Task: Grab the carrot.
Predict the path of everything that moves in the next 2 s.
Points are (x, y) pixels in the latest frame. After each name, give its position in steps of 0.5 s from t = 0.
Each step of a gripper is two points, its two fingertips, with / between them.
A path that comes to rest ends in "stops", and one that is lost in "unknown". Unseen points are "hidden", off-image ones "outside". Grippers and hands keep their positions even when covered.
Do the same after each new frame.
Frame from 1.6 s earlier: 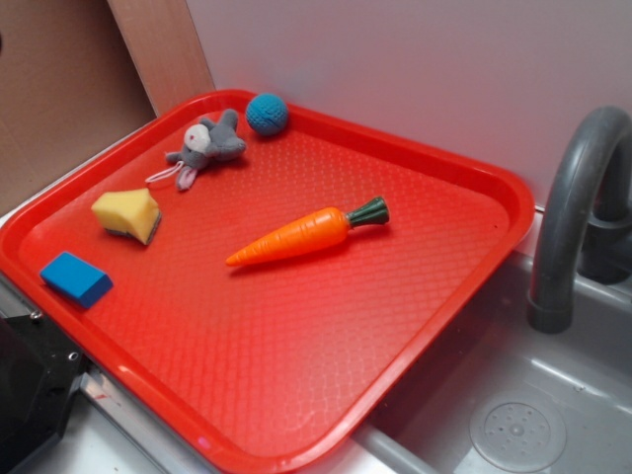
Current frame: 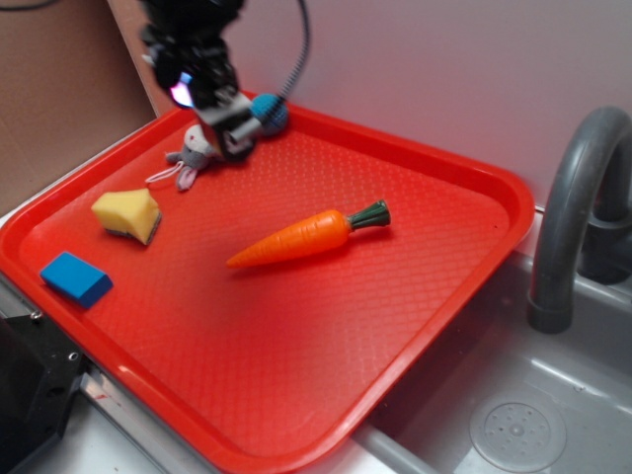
orange toy carrot: (310, 235) (308, 236) (306, 238) (283, 221) (176, 132)
robot's right gripper: (209, 111)/(244, 154) (291, 206)/(315, 258) (328, 233)/(348, 277) (315, 243)/(330, 281) (205, 126)/(238, 152)

